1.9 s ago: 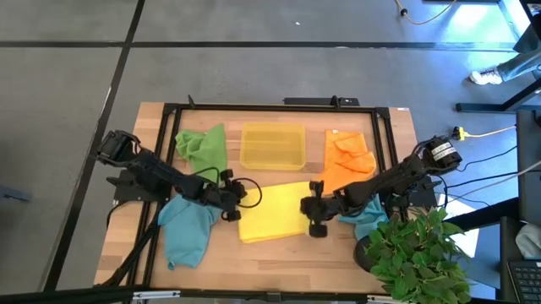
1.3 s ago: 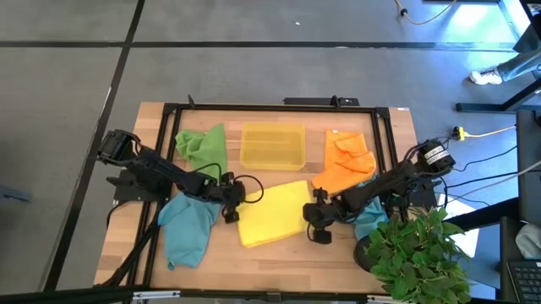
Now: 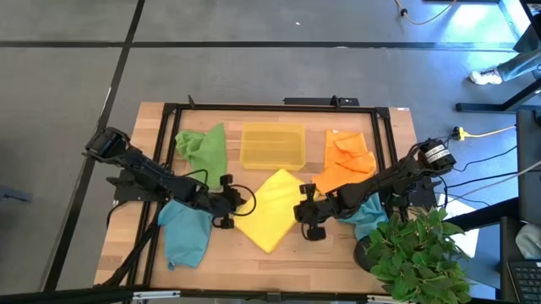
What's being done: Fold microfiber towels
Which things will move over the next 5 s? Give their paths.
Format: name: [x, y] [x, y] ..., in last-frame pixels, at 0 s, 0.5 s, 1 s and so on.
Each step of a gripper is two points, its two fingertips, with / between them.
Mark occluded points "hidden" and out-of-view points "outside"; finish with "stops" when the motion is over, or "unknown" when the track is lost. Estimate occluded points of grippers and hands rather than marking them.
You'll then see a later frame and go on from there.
robot's left gripper: [246, 202]/[246, 202] [247, 217]/[247, 217] [248, 241]/[247, 241] [251, 248]/[250, 249] [243, 242]/[239, 249] [240, 239]/[236, 244] [244, 234]/[240, 237] [242, 238]/[238, 242] [244, 234]/[239, 238] [244, 243]/[240, 246] [246, 243]/[242, 247]
robot's right gripper: [296, 217]/[296, 215] [302, 218]/[301, 216] [303, 215]/[302, 212] [303, 224]/[303, 223] [295, 252]/[290, 242] [295, 250]/[289, 239] [295, 250]/[289, 238] [295, 250]/[289, 238] [295, 250]/[290, 238] [294, 248]/[289, 237] [295, 259]/[289, 248]

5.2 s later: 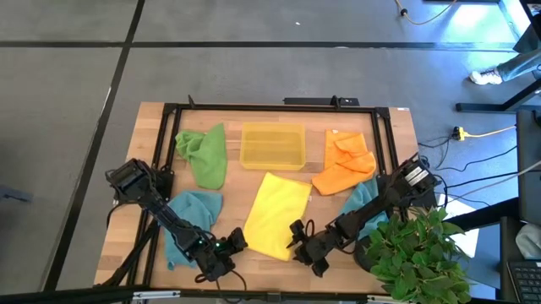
robot's left gripper: [246, 242]/[242, 246] [247, 239]/[245, 241] [249, 237]/[249, 237] [254, 229]/[254, 229] [253, 233]/[253, 233] [243, 239]/[240, 242] [235, 228]/[230, 232] [243, 231]/[239, 234] [246, 233]/[241, 234] [247, 239]/[245, 240] [246, 240]/[246, 240]

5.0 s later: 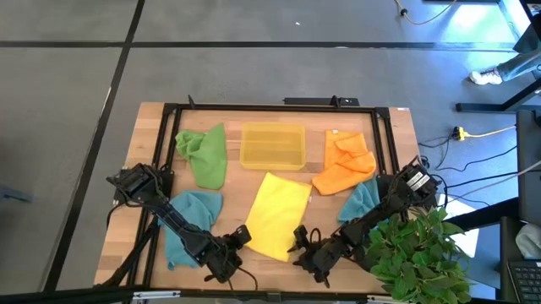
yellow microfiber towel: [276, 217] [276, 217] [276, 217] [271, 216] [263, 219] [262, 223] [262, 215] [263, 207] [263, 199] [258, 214] [254, 222]
robot's left gripper: [246, 240]/[246, 240] [248, 239]/[248, 239] [248, 239]/[248, 239] [246, 241]/[246, 241] [242, 252]/[242, 253] [242, 252]/[242, 252] [240, 230]/[240, 230] [241, 207]/[241, 207] [244, 211]/[244, 211] [238, 250]/[238, 250] [238, 227]/[238, 227]
robot's right gripper: [293, 264]/[288, 253] [291, 265]/[286, 255] [290, 258]/[289, 256] [288, 251]/[288, 251] [291, 255]/[291, 255] [290, 252]/[290, 252] [287, 226]/[287, 226] [284, 201]/[284, 201] [286, 206]/[286, 206] [291, 244]/[291, 244] [281, 222]/[281, 222]

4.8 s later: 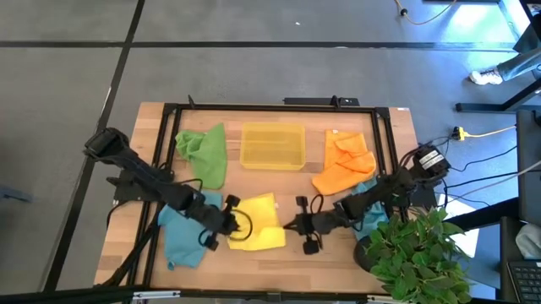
yellow microfiber towel: [254, 223] [252, 217] [250, 212] [248, 209] [246, 204] stops
robot's left gripper: [241, 230]/[241, 230] [234, 219]/[234, 219] [231, 220]/[231, 220] [222, 203]/[222, 203] [224, 196]/[224, 197] [221, 191]/[222, 196] [237, 196]/[238, 202] [238, 193]/[239, 198] [244, 187]/[245, 192] [247, 184]/[249, 188] [252, 184]/[253, 189]
robot's right gripper: [284, 228]/[284, 228] [279, 209]/[279, 209] [275, 204]/[275, 204] [270, 191]/[270, 191] [267, 187]/[267, 186] [265, 192]/[266, 186] [264, 195]/[265, 190] [261, 198]/[262, 192] [261, 191]/[262, 185] [262, 196]/[262, 190] [265, 200]/[265, 195]

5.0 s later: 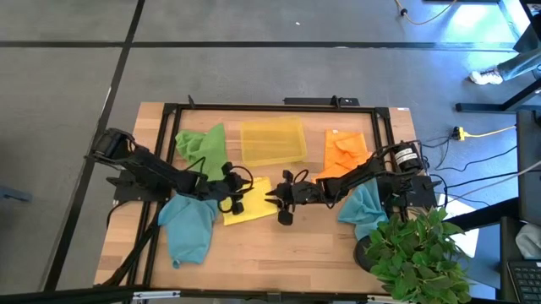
robot's left gripper: [252, 184]/[253, 189] [248, 182]/[249, 186] [247, 193]/[248, 198] [247, 201]/[248, 205] [249, 210]/[249, 216] [245, 222]/[244, 229] [238, 216]/[236, 228] [235, 215]/[234, 227] [236, 216]/[233, 232] [234, 216]/[231, 231] [230, 212]/[227, 227]
robot's right gripper: [265, 200]/[265, 195] [267, 191]/[267, 188] [273, 185]/[274, 182] [279, 176]/[281, 173] [272, 187]/[272, 184] [272, 215]/[271, 209] [274, 221]/[271, 208] [274, 224]/[270, 211] [273, 224]/[269, 211] [273, 224]/[268, 208] [274, 220]/[268, 205]

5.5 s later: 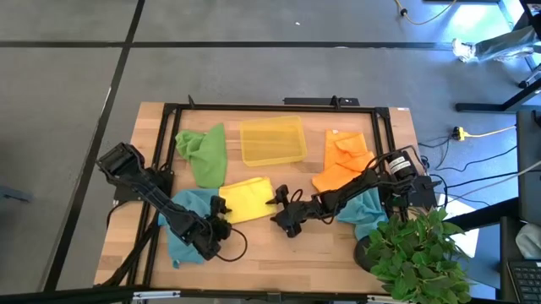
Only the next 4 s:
yellow microfiber towel: [249, 200] [248, 199] [248, 196] [254, 184] [264, 164] [273, 145] [273, 120] [275, 110] [273, 118]
robot's left gripper: [229, 209]/[226, 223] [229, 209]/[227, 218] [228, 211]/[227, 214] [231, 209]/[231, 210] [241, 187]/[241, 187] [255, 141]/[255, 141] [253, 117]/[253, 117] [253, 103]/[253, 103] [252, 109]/[252, 110]
robot's right gripper: [273, 215]/[268, 201] [273, 208]/[270, 195] [273, 207]/[270, 200] [274, 202]/[274, 202] [279, 184]/[278, 183] [292, 132]/[292, 132] [296, 107]/[296, 107] [297, 100]/[297, 99] [294, 112]/[294, 112]

